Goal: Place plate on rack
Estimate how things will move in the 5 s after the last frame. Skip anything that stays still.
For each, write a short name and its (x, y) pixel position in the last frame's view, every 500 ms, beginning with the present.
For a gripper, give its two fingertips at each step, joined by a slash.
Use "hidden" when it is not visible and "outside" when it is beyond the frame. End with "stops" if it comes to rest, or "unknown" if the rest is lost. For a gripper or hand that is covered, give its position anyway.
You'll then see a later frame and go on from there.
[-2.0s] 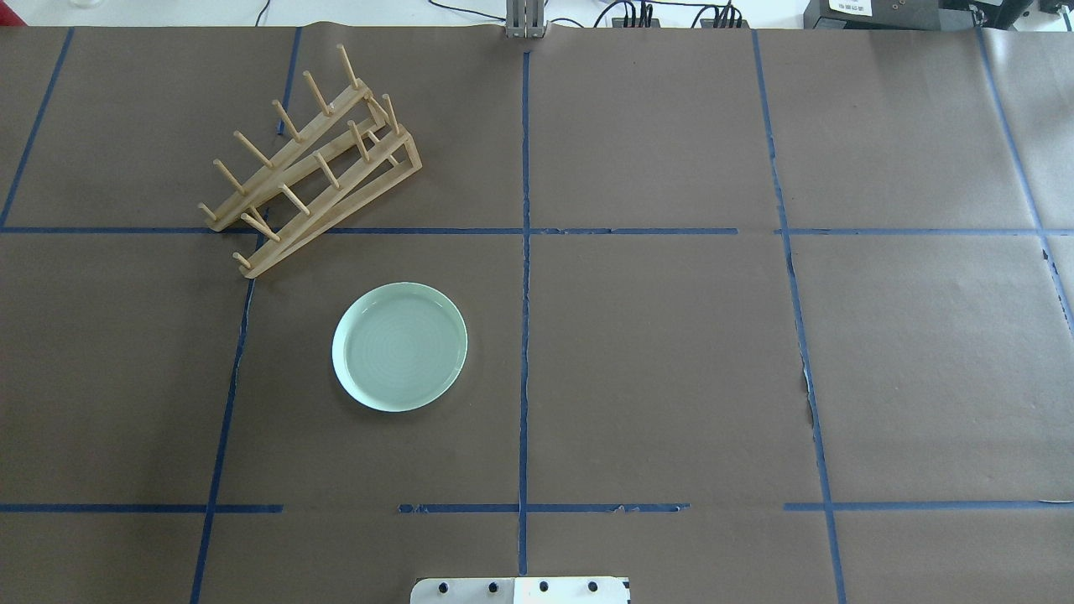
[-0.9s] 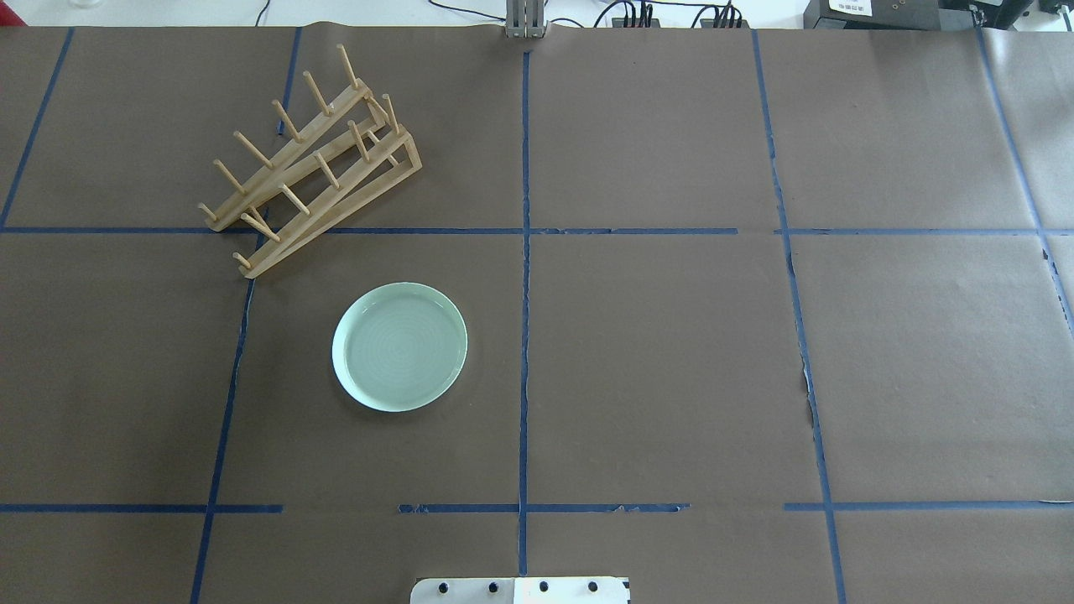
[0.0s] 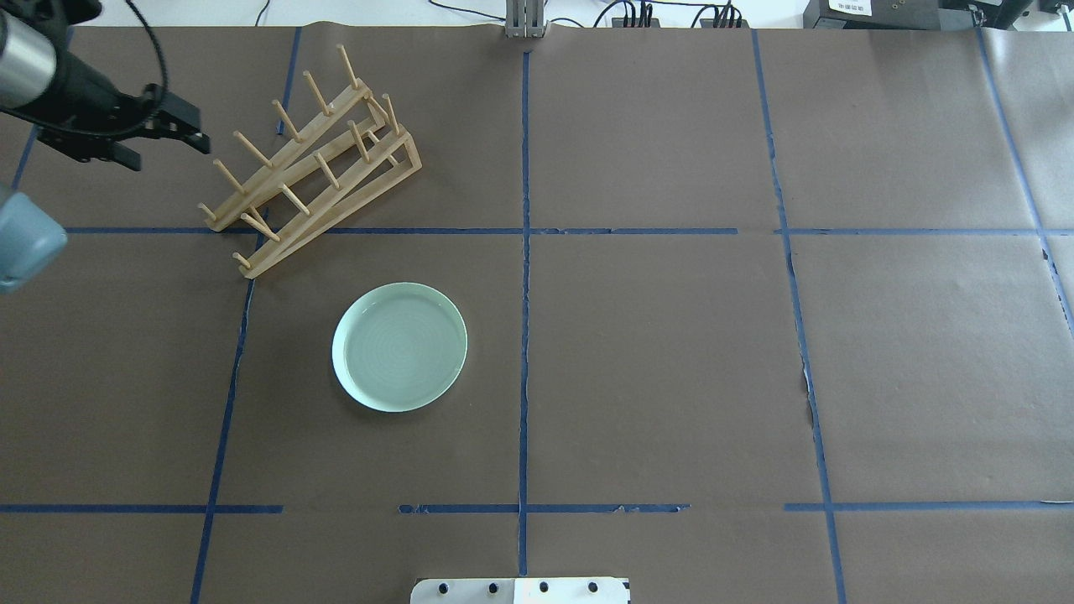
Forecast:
pale green plate: (399, 346) (399, 346) (399, 346) (399, 346) (399, 346) (399, 346) (397, 342) (405, 321) (419, 225) (400, 84) (347, 14)
robot's left gripper: (141, 164)/(206, 149) (318, 185)/(386, 168) (413, 260)/(475, 244) (439, 306)/(486, 294) (444, 319)/(476, 310) (442, 324)/(465, 318) (449, 325)/(460, 322) (463, 302)/(465, 302) (470, 185)/(471, 184) outside outside

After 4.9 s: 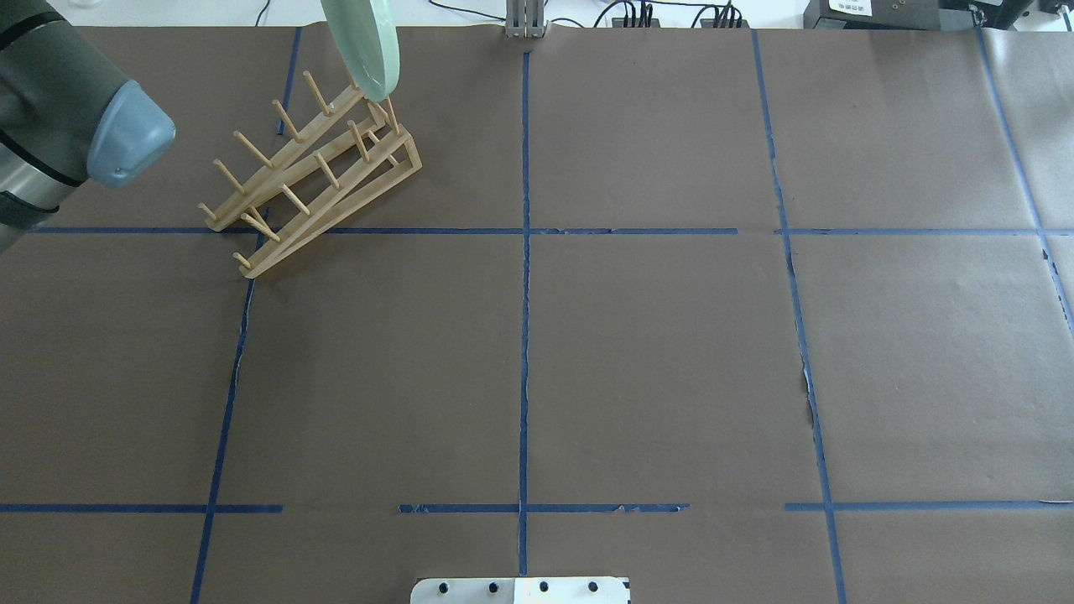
pale green plate: (359, 17) (317, 7) (320, 24) (327, 56) (336, 81) (348, 82) stops
robot's left gripper: outside outside outside outside (318, 48)/(318, 47) (312, 63)/(314, 49) (287, 82)/(303, 27) (214, 119)/(257, 79) (72, 146)/(143, 137) outside outside

